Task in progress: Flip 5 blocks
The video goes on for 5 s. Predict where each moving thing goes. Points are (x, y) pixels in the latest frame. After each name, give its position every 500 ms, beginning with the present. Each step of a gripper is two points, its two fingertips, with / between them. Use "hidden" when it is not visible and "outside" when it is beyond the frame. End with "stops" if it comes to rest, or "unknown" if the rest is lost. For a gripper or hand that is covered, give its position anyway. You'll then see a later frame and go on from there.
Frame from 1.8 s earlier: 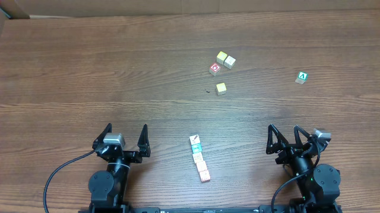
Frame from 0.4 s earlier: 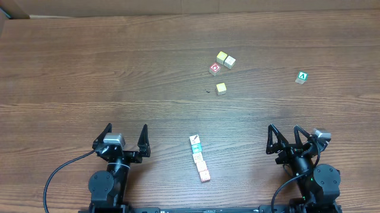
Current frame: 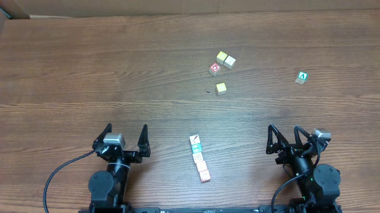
white patterned block: (198, 157) (198, 157) (198, 157) (198, 157) (198, 157) (205, 150) (210, 146) stops
red M block: (201, 166) (201, 166) (201, 166) (201, 166) (201, 166) (215, 156) (224, 150) stops
red Y block: (205, 176) (205, 176) (205, 176) (205, 176) (205, 176) (217, 169) (226, 164) stops

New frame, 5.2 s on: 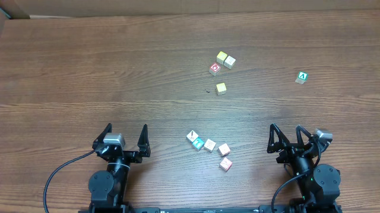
robot's left gripper: (110, 124)/(140, 125) (110, 124)/(140, 125) (110, 124)/(140, 125) (110, 124)/(140, 125) (111, 122)/(141, 125) (124, 123)/(152, 126) (150, 114)/(174, 116) (172, 128)/(191, 129) (164, 148)/(185, 138) (174, 135)/(195, 126) (184, 143)/(197, 137)
robot's right gripper: (270, 122)/(299, 128) (275, 121)/(308, 126) (276, 110)/(312, 116) (253, 138)/(283, 153) (250, 138)/(279, 153) (226, 151)/(258, 159) (210, 163)/(238, 171) (226, 169)/(252, 182) (232, 170)/(258, 183) (238, 161)/(265, 174) (240, 163)/(267, 175)

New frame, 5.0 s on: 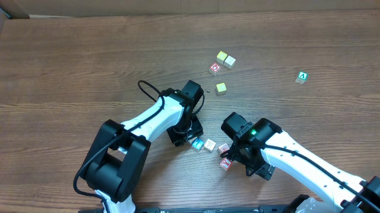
white block with hammer picture: (192, 138) (185, 143) (177, 150) stops
robot's left gripper: (184, 143)/(197, 137) (183, 146)/(187, 144) (175, 152)/(179, 151) (170, 154)/(181, 150) (165, 147)/(185, 141) (165, 137)/(187, 131) (181, 136)/(194, 134) (190, 141)/(204, 139) (188, 144)/(205, 142) (168, 122)/(178, 118) (154, 124)/(167, 119)
robot's right gripper: (240, 163)/(267, 175) (241, 163)/(268, 176) (241, 164)/(268, 176) (242, 164)/(269, 177) (242, 164)/(269, 176) (233, 157)/(260, 167) (242, 149)/(267, 160) (243, 147)/(268, 157) (238, 141)/(262, 150) (233, 133)/(239, 135) (220, 141)/(224, 142)

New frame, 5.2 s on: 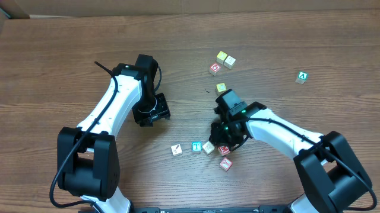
white patterned block: (208, 148) (202, 155) stops
robot's left gripper: (154, 123)/(167, 118) (158, 126)/(172, 122) (164, 131)/(181, 127) (164, 130)/(182, 126) (163, 130)/(182, 127) (162, 128)/(183, 124) (153, 125)/(174, 120) (146, 126)/(166, 119) stops
robot's right gripper: (215, 148)/(219, 148) (211, 154)/(213, 154) (233, 147)/(233, 147) (245, 151)/(248, 151) (241, 156)/(244, 156) (249, 164)/(252, 165) (235, 184)/(238, 185) (231, 181)/(234, 181) (237, 176)/(238, 176) (223, 178)/(225, 179) (218, 179)/(220, 178)

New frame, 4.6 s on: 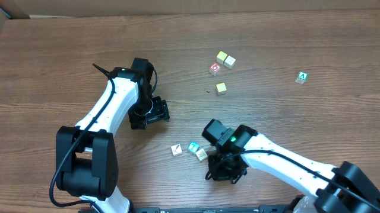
white patterned block: (202, 155) (202, 155) (202, 155) (202, 155) (202, 155) (202, 155) (202, 156) (204, 155) (211, 150) stops
robot's left gripper: (146, 126)/(166, 120) (146, 127)/(166, 121) (146, 127)/(166, 121) (154, 127)/(171, 123) (182, 144)/(205, 144) (196, 153)/(212, 149) (196, 161)/(208, 155) (201, 157)/(210, 153) (209, 151)/(214, 149) (213, 152)/(217, 151) (207, 152)/(221, 148)
robot's right gripper: (218, 182)/(221, 182) (218, 175)/(220, 175) (216, 167)/(218, 167) (211, 130)/(243, 133) (261, 105)/(293, 119) (260, 107)/(293, 119) (260, 108)/(293, 119) stops

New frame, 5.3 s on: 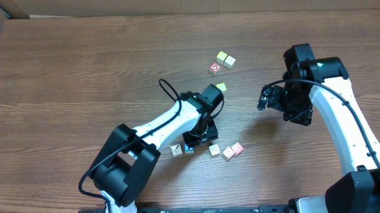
white block with hammer picture: (176, 150) (177, 150) (178, 150) (179, 149) (180, 149) (185, 148) (191, 148) (192, 149) (192, 149) (192, 151) (192, 152)
blue letter block: (189, 148) (189, 148) (189, 147) (189, 147) (190, 147) (194, 147) (200, 145) (201, 145) (202, 146) (203, 149) (205, 150)
robot's left gripper: (198, 145)/(212, 140) (182, 139)/(182, 139) (165, 160)/(165, 160) (164, 151)/(164, 151) (170, 151)/(170, 151) (176, 147)/(176, 147) (183, 150)/(184, 150) (177, 138)/(178, 138) (198, 138)/(198, 138) (197, 144)/(197, 144) (203, 143)/(203, 143)

